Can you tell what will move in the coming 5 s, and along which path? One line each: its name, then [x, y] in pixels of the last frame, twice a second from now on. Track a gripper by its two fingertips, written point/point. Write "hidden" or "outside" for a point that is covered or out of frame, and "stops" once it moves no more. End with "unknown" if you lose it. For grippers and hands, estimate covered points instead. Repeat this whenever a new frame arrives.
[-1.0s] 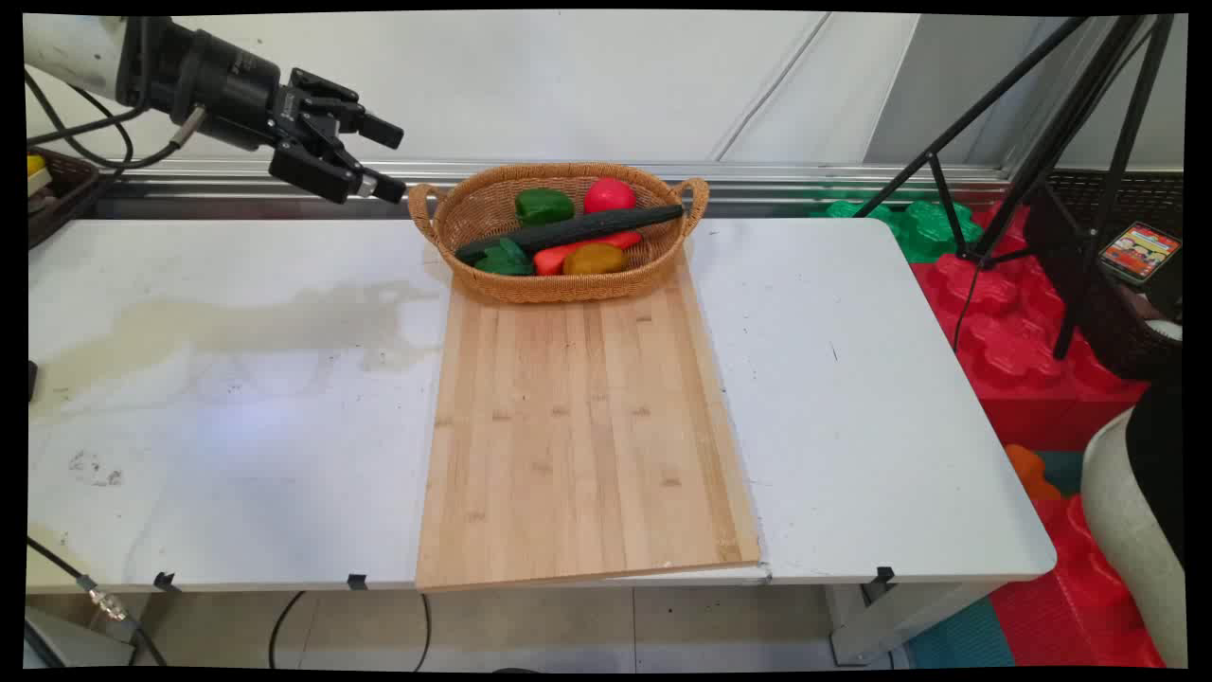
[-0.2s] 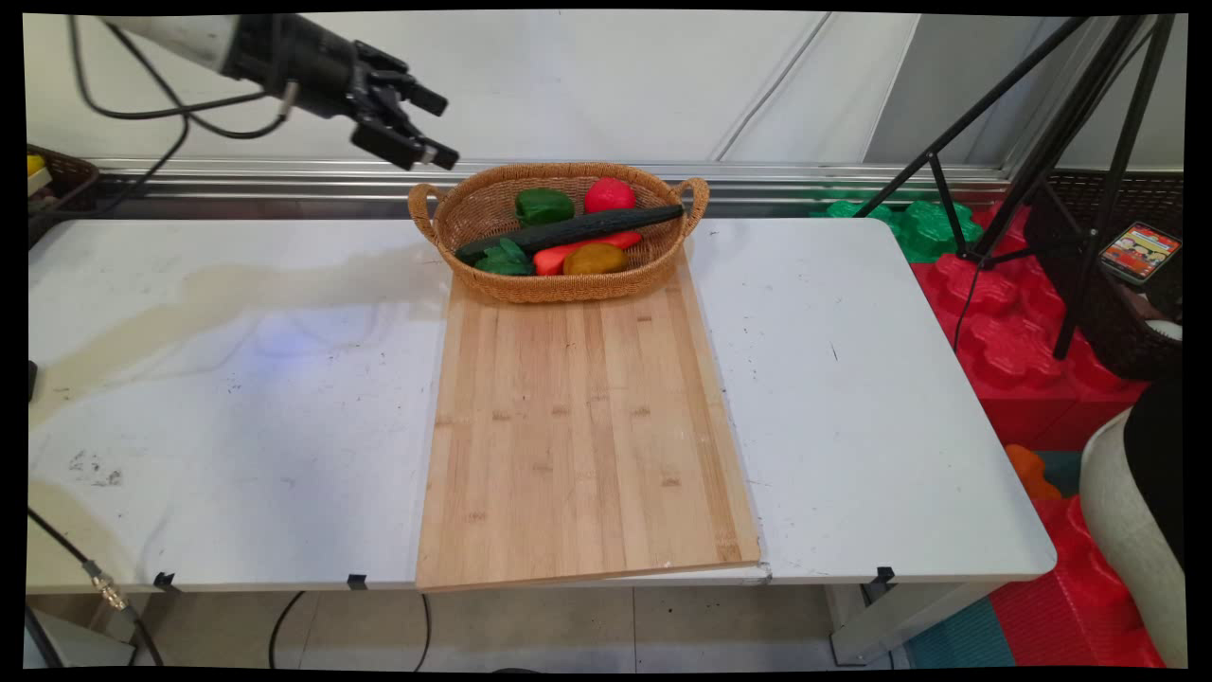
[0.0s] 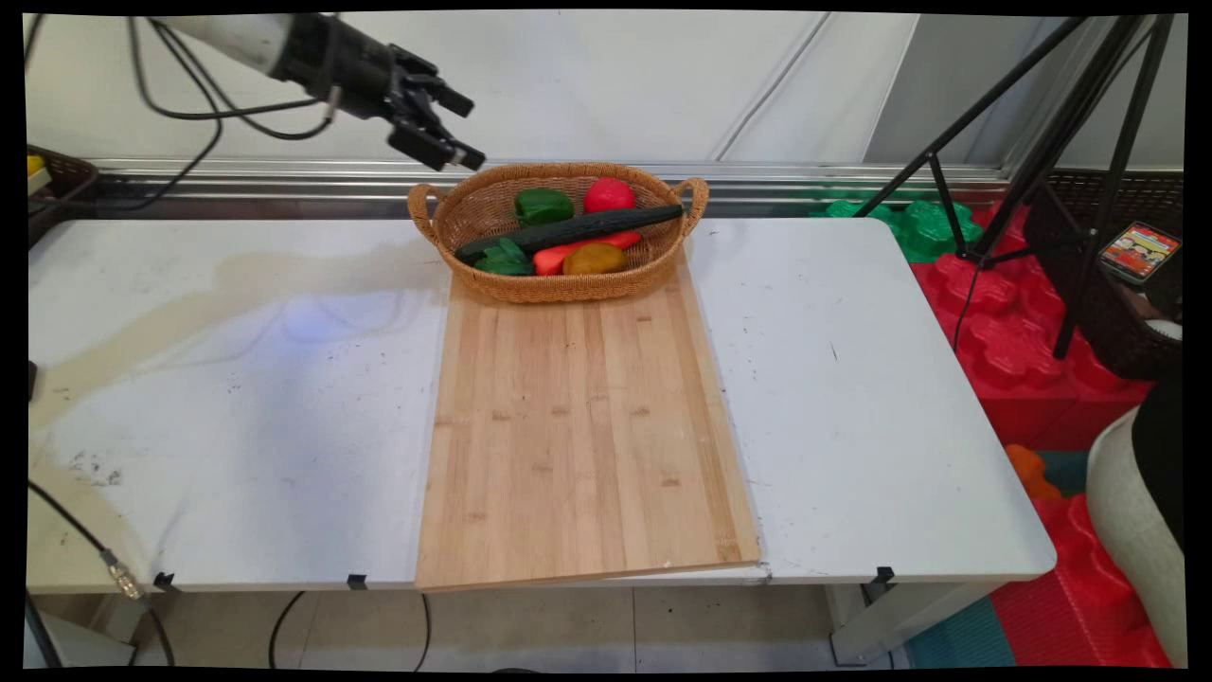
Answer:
long dark green cucumber: [566, 231] [566, 231] [566, 231] [566, 231] [566, 231] [566, 231] [566, 229] [563, 208] [550, 178] [530, 148] [490, 174]
black robot gripper: [481, 161]/[470, 108] [534, 195]/[528, 143] [559, 224]/[559, 178] [573, 229]/[574, 186] [587, 235]/[589, 195] [593, 235]/[595, 207] [593, 233]/[595, 212] [590, 209]/[593, 191] [576, 177]/[580, 159] [556, 146]/[560, 126] [515, 170]/[519, 148]

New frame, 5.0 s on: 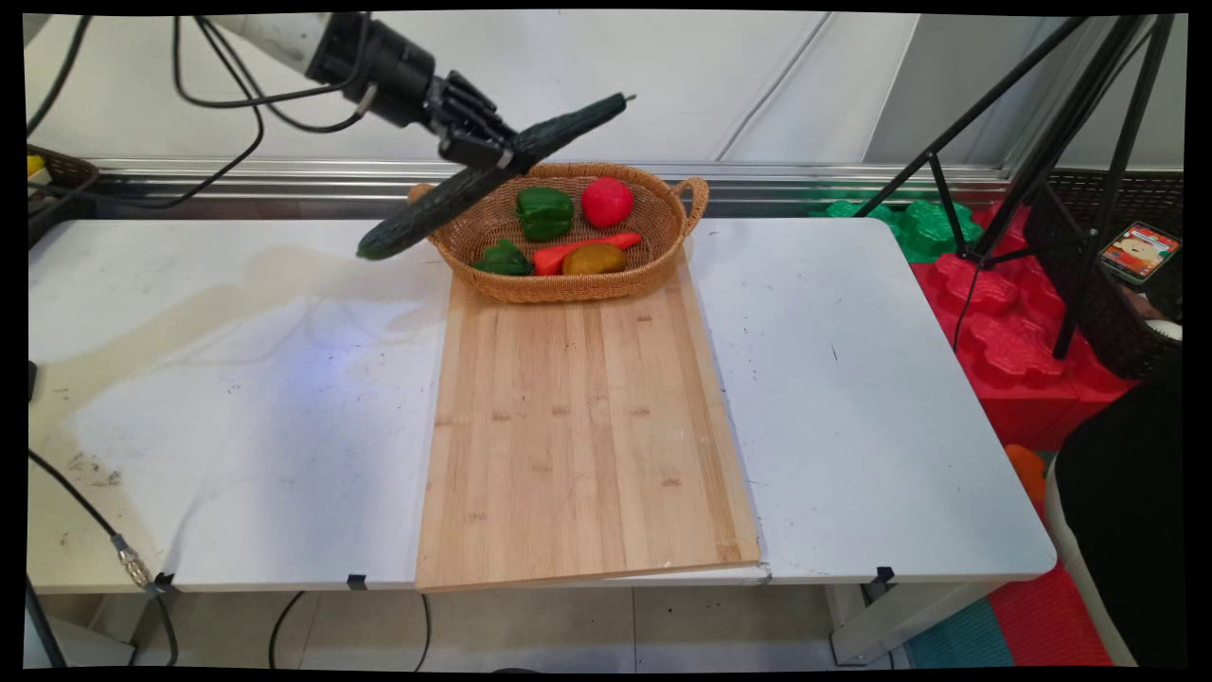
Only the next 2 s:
long dark green cucumber: [490, 174] [483, 240] [504, 303] [521, 341] [538, 369]
black robot gripper: [515, 170]/[519, 148] [517, 234]/[522, 212] [541, 305]/[548, 284] [558, 346]/[565, 325] [574, 375]/[579, 354]

